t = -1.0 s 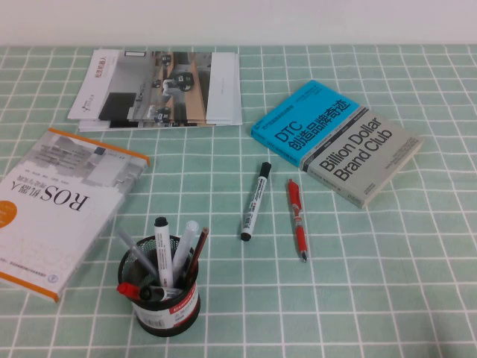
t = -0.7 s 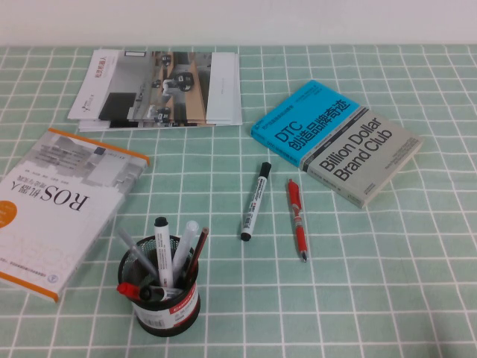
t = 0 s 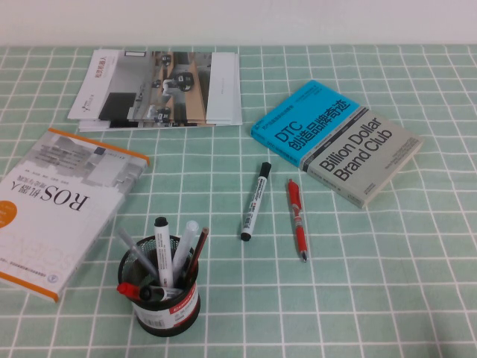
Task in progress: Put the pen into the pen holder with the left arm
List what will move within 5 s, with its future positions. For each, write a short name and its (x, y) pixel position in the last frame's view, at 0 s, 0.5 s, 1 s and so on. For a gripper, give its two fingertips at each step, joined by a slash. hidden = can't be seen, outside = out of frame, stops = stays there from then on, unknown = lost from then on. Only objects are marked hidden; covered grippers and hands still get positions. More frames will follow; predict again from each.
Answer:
white marker with black cap: (256, 201) (256, 201) (256, 201) (256, 201) (256, 201) (256, 201) (255, 201) (254, 201) (250, 199) (238, 169) (206, 98)
robot's left gripper: outside outside outside outside (105, 155)/(105, 155) (227, 151)/(227, 151) (255, 185)/(257, 186) (245, 193)/(263, 202) (245, 201)/(253, 206) (256, 149)/(263, 153) (214, 84)/(223, 88)

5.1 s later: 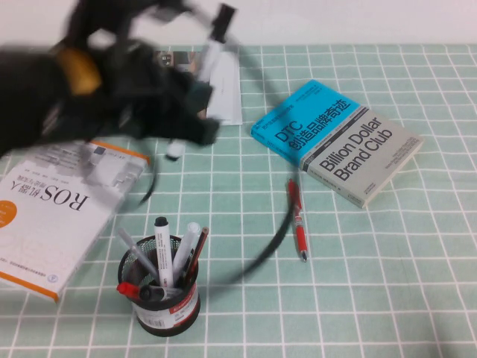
white marker with black cap: (200, 84) (116, 160) (107, 217) (122, 217) (126, 228) (143, 259) (153, 263) stops
robot's left gripper: (193, 88)/(202, 93) (112, 168)/(122, 173) (105, 221)/(115, 225) (123, 219)/(132, 222) (124, 223)/(132, 226) (116, 226)/(142, 234) (105, 235)/(109, 237) (70, 303)/(70, 303) (65, 300)/(65, 301) outside outside

